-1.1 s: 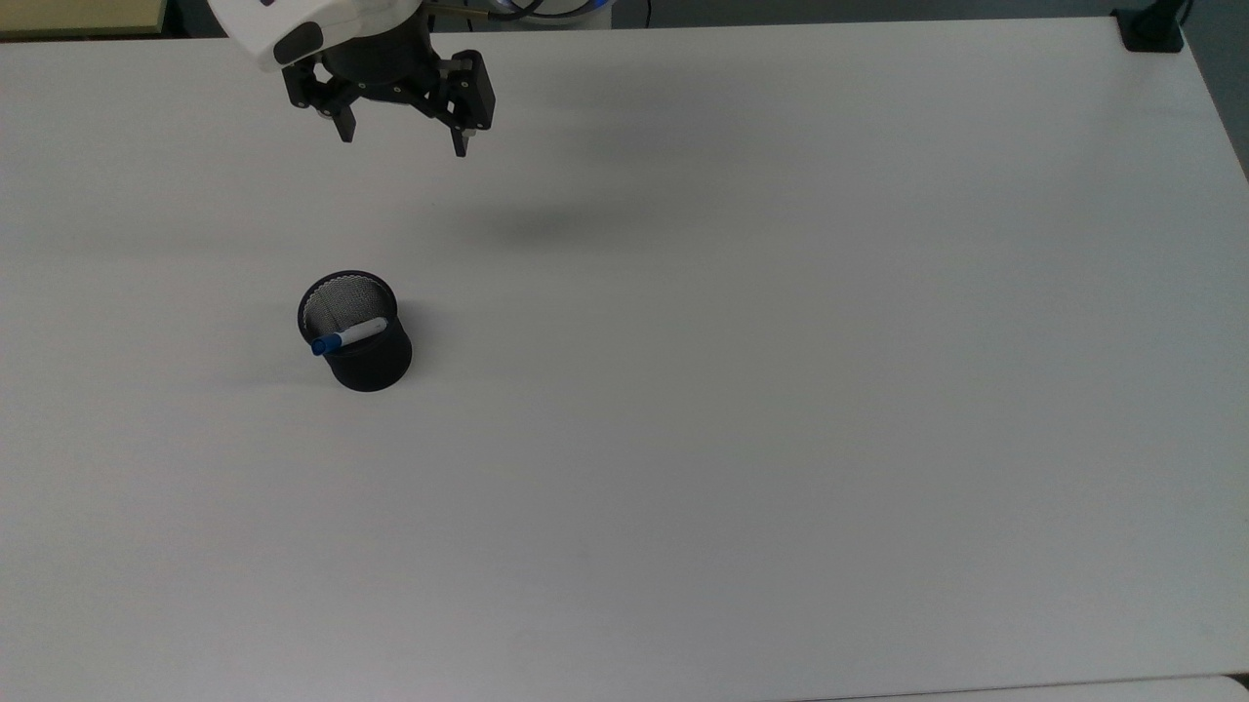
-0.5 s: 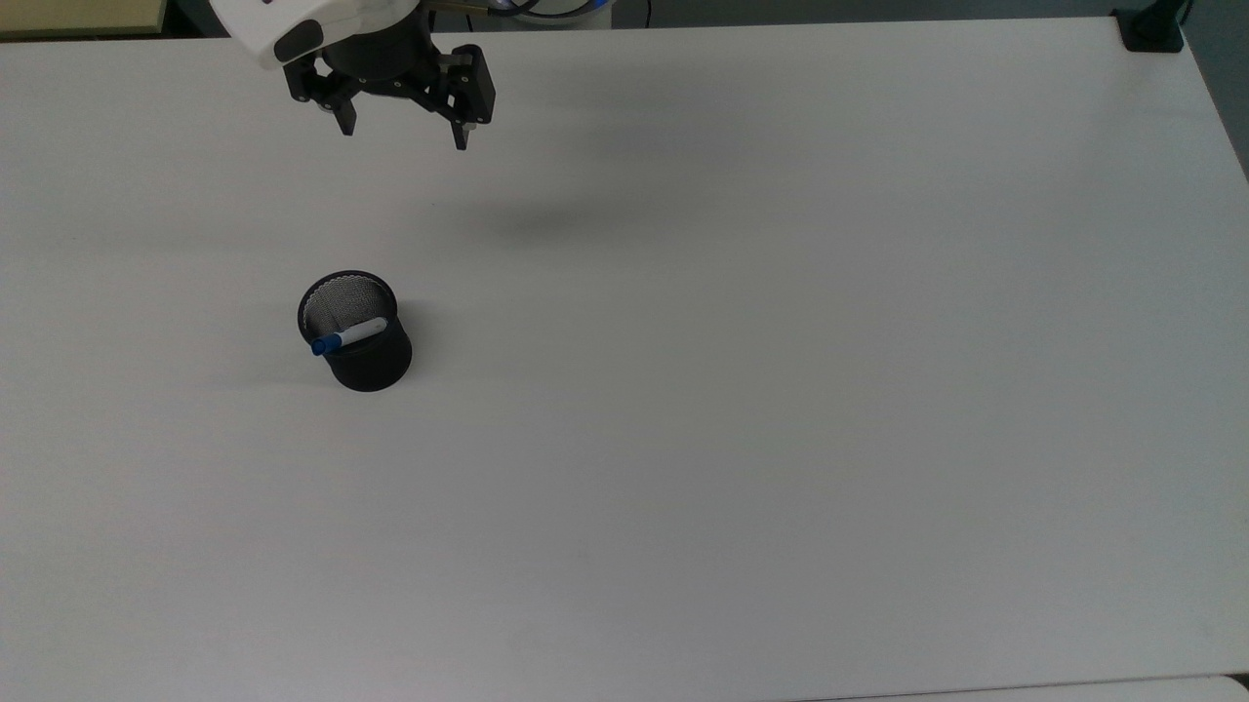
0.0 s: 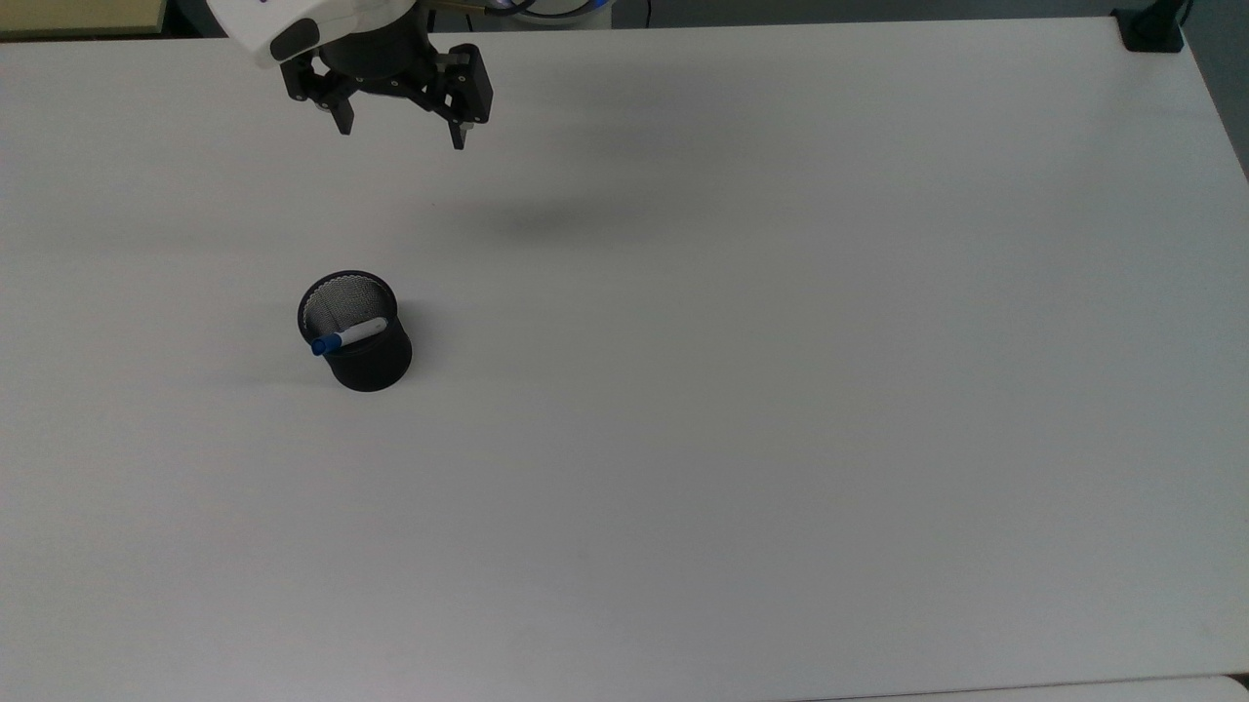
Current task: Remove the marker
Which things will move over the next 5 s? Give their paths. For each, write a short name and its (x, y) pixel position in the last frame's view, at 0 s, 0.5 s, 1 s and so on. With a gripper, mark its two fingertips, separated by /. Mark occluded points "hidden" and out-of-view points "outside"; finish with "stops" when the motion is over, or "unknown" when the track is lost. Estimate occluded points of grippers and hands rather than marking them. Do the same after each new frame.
white marker with blue cap: (349, 335) (349, 335) (349, 335) (349, 335) (349, 335) (349, 335) (349, 335) (350, 336) (342, 339) (320, 317) (308, 238)
gripper: (352, 129)/(454, 141) (345, 129)/(446, 141) (284, 202)/(381, 220) (241, 247)/(329, 270) (252, 306)/(328, 326) (285, 328)/(349, 345) (316, 346)/(349, 355) (322, 349)/(338, 353) (320, 349)/(335, 353) (278, 342)/(295, 346) (252, 235)/(271, 238)

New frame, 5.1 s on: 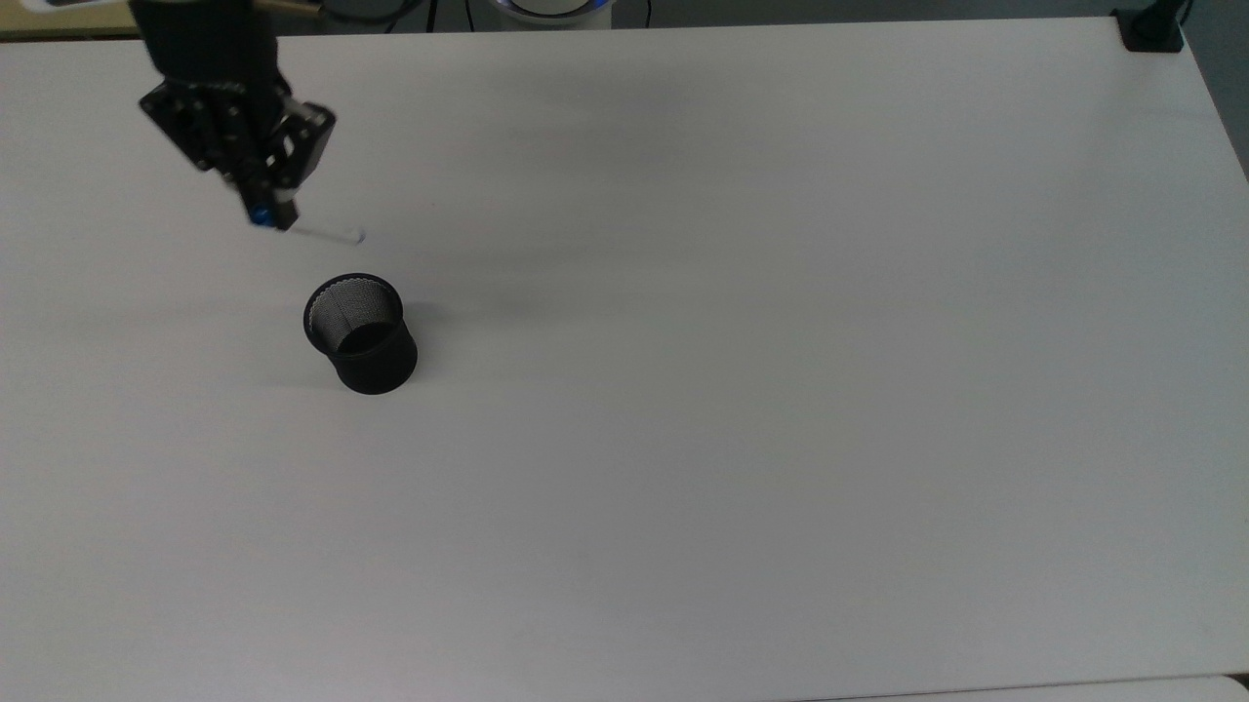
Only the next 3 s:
white marker with blue cap: (306, 228) (492, 193) (574, 215) hidden (612, 247) (622, 246) (626, 246)
gripper: (265, 220)/(284, 223) (486, 202)/(504, 202) (574, 264)/(590, 262) (596, 274)/(613, 272) (570, 281)/(628, 275) (504, 244)/(597, 242) (401, 153)/(504, 159)

